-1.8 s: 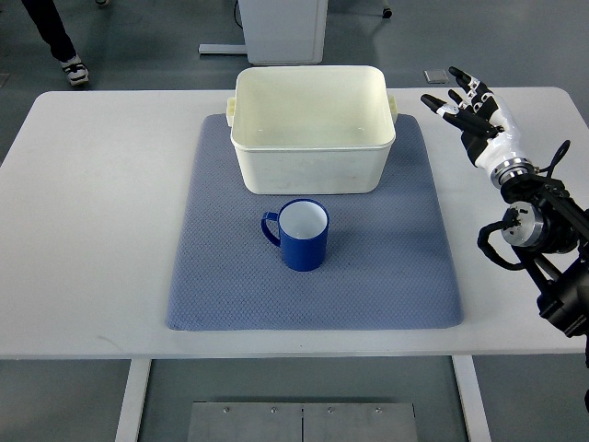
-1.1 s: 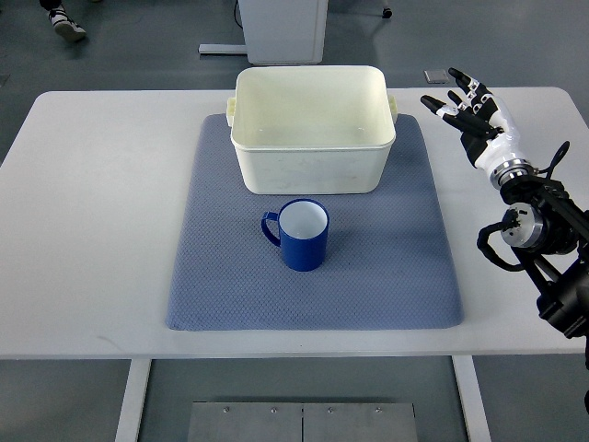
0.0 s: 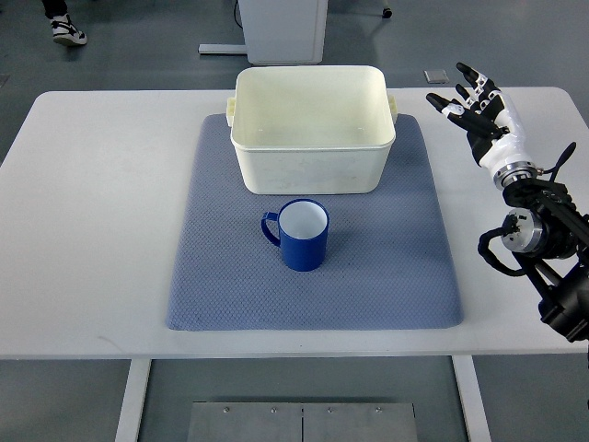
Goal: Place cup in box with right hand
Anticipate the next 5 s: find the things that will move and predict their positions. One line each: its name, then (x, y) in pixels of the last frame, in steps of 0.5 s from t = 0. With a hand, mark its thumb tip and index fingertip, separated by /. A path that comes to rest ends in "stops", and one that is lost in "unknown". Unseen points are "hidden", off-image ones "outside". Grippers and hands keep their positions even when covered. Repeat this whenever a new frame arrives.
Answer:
black and white robot hand: (427, 95)/(457, 64) (433, 95)/(463, 63) (438, 89)/(468, 57) (401, 81)/(419, 26) (361, 89)/(365, 15) (318, 152)/(308, 73) (301, 196)/(285, 122) (298, 218)/(281, 149) (304, 229)/(288, 166) (297, 242)/(282, 181) (294, 245)/(281, 186)

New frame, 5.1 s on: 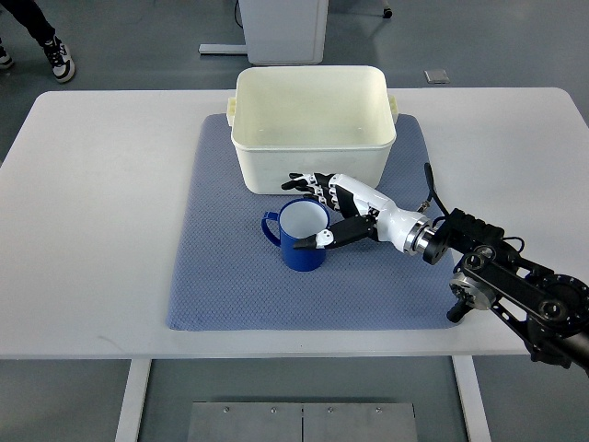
blue mug: (301, 235) (301, 235) (301, 235) (301, 234) (309, 219) (328, 187) (348, 154) (360, 105) (351, 63) (344, 68) (334, 91)
black and white robot hand: (294, 244)/(283, 186) (296, 249)/(284, 192) (300, 255)/(288, 198) (301, 256)/(291, 201) (309, 243)/(302, 188) (328, 212)/(325, 153) (348, 181)/(347, 117) (359, 134)/(361, 63) (345, 87)/(350, 23) (336, 86)/(346, 33) (327, 108)/(337, 59)

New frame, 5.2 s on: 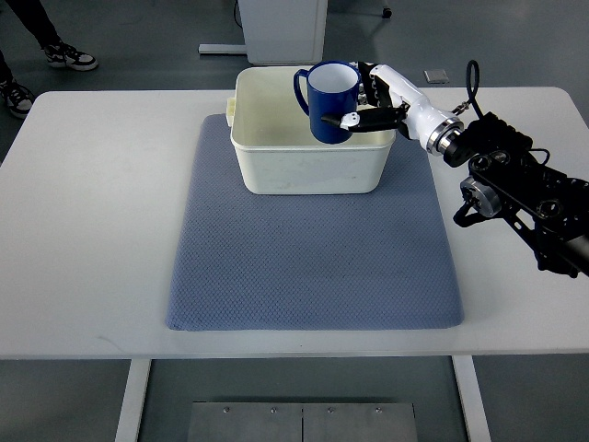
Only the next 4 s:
blue mug: (330, 101) (330, 121) (328, 141) (322, 136) stops
black and white robot hand: (323, 118)/(332, 69) (322, 132)/(331, 81) (320, 141)/(323, 83) (328, 132)/(328, 71) (366, 116)/(372, 58) (410, 101)/(425, 51) (433, 96)/(452, 58) (432, 105)/(454, 74) (428, 118)/(450, 95)

